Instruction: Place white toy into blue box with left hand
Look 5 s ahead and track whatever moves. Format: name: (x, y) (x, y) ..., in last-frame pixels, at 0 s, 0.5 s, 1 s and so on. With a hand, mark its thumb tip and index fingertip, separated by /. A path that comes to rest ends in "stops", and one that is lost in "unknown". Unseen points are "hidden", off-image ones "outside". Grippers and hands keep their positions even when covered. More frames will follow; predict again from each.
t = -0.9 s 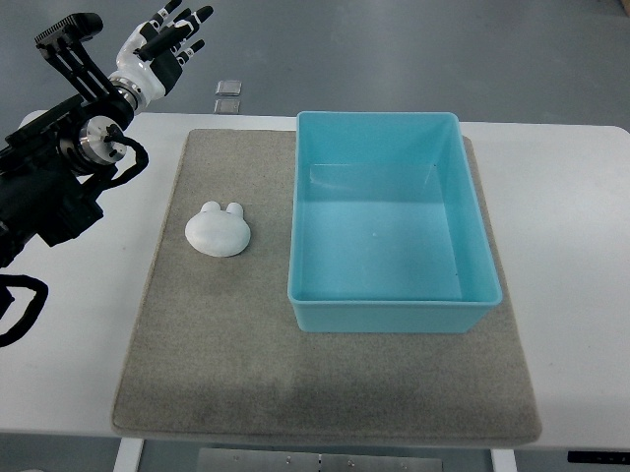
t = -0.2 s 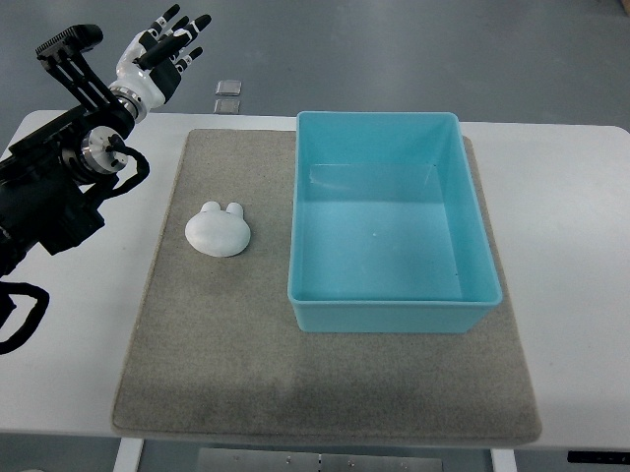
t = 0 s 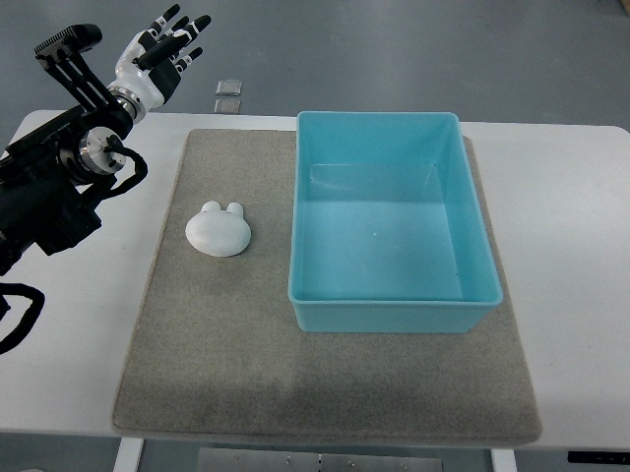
white plush toy: (218, 231) (218, 231) (218, 231) (218, 231) (218, 231) (219, 231) (220, 226) (224, 205) (250, 149) (296, 133) (337, 158)
black and white robot hand: (208, 19)/(177, 7) (245, 32)/(218, 2) (262, 120)/(261, 58) (234, 191)/(261, 121) (218, 231)/(261, 170) (208, 248)/(253, 199) (211, 243)/(244, 206) (223, 212)/(239, 173) (248, 156)/(262, 111) (294, 140)/(308, 93) (335, 165)/(351, 119)

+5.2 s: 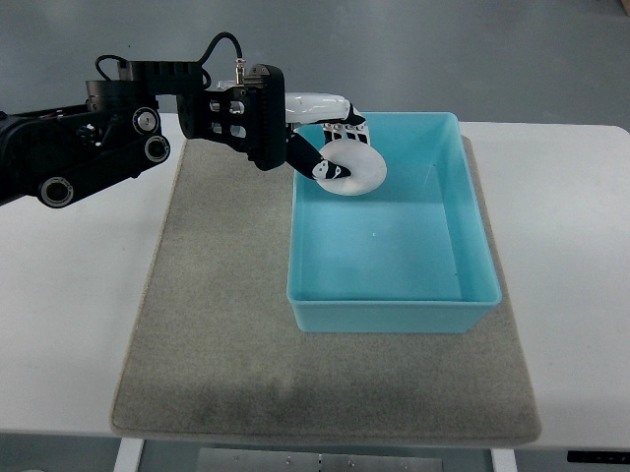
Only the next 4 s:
white plush toy: (350, 166) (361, 196) (365, 204) (365, 232) stops
black and white robot hand: (349, 173)/(365, 128) (360, 203)/(377, 159) (351, 222)/(391, 181) (338, 210)/(386, 140) (301, 111)/(316, 30) (273, 3)/(248, 0) (233, 7)/(211, 0) (193, 11)/(175, 0) (206, 4)/(179, 0)

